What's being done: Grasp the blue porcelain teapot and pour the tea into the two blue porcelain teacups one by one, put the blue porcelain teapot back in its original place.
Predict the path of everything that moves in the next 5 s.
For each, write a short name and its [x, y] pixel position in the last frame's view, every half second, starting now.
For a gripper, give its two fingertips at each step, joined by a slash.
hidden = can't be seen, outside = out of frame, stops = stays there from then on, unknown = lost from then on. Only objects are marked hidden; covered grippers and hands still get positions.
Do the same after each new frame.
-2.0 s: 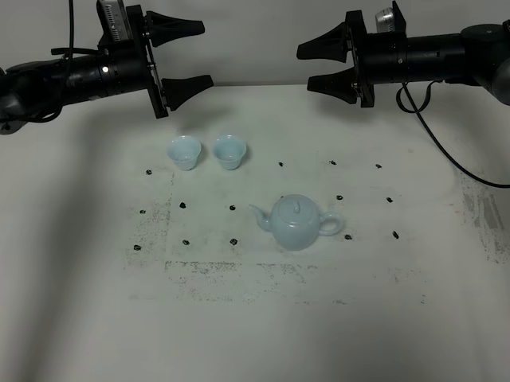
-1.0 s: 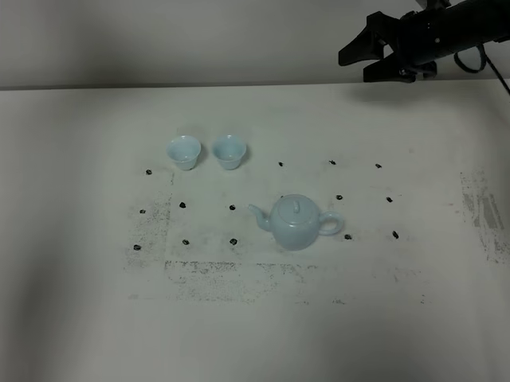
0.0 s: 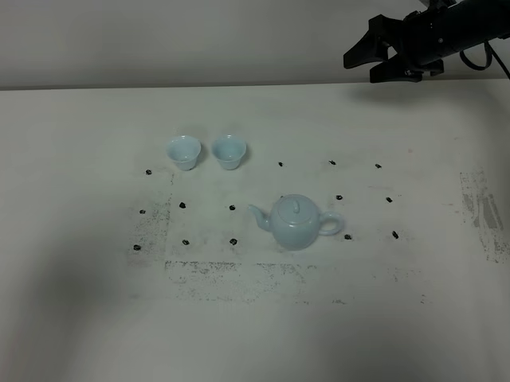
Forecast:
right gripper: [343, 61]/[370, 76] [343, 61]/[370, 76] [344, 62]/[370, 77] [345, 64]/[371, 77] [346, 64]/[372, 78] [346, 64]/[372, 78] [345, 65]/[371, 77] [383, 48]/[421, 43] [427, 68]/[472, 53] [430, 119]/[476, 106] [390, 167]/[431, 160]

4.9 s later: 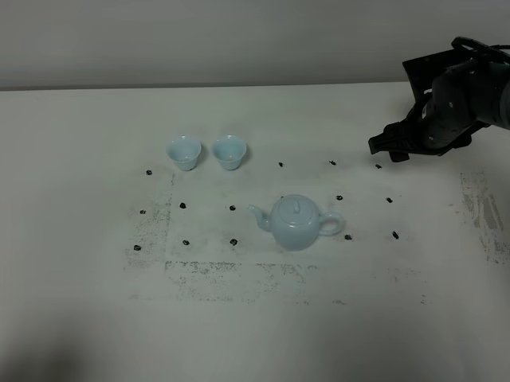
right gripper: [396, 160]/[437, 153] [370, 191]/[411, 183] [356, 215]/[397, 206] [357, 218]/[398, 208] [352, 216]/[393, 205] [350, 229]/[393, 217] [357, 207]/[401, 196] [342, 208]/[386, 197] [339, 220]/[381, 209] [334, 236]/[375, 225] [324, 250]/[365, 240]

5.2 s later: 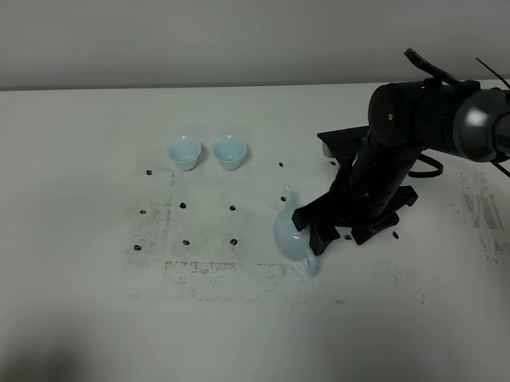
right gripper: [317, 254]/[359, 244] [350, 251]/[395, 240] [326, 259]/[375, 254] [319, 265]/[367, 259] [313, 271]/[360, 263] [314, 276]/[360, 266] [327, 281]/[373, 269] [340, 277]/[385, 258] [326, 282]/[370, 263] [319, 277]/[360, 259] [316, 268]/[357, 251]

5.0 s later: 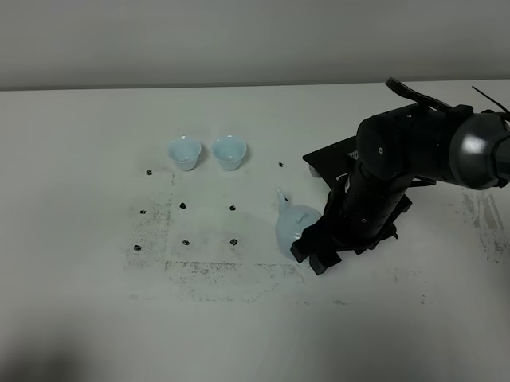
right gripper: [316, 268]/[357, 251] [312, 262]/[353, 247] [311, 259]/[351, 244] [310, 259]/[350, 244] [310, 259]/[350, 244] [309, 259]/[349, 245] [309, 261]/[349, 246] [310, 263]/[349, 249] [308, 262]/[347, 248] stops

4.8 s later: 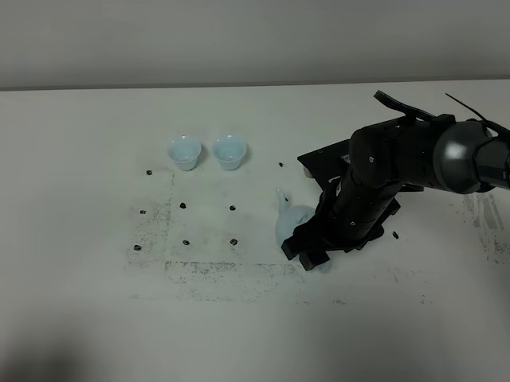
blue porcelain teapot: [301, 232] [302, 230] [304, 226] [305, 223] [303, 215] [300, 203] [302, 163] [288, 101] [266, 82] [246, 81] [233, 81]
right gripper: [307, 262]/[346, 248] [312, 259]/[338, 250] [317, 255]/[329, 251] [319, 253]/[326, 250] [318, 244]/[325, 242] [316, 231]/[323, 228] [325, 182]/[331, 178] [317, 109]/[319, 103] [295, 83]/[294, 77] [273, 79]/[272, 72] [260, 77]/[257, 71]

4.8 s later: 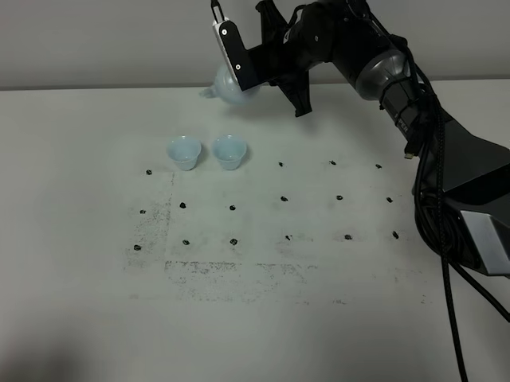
blue porcelain teapot: [237, 81] [228, 81] [220, 81] [212, 80] [210, 74] [210, 75] [210, 78] [211, 83] [210, 88] [202, 90] [202, 91]
right gripper: [264, 77]/[261, 71] [255, 76]/[253, 70] [247, 76]/[244, 70] [238, 75]/[236, 69] [236, 72]/[234, 66] [236, 72]/[234, 67] [236, 73]/[234, 67] [236, 74]/[232, 69] [233, 76]/[229, 71] [226, 78]/[222, 74] [225, 78]/[221, 73]

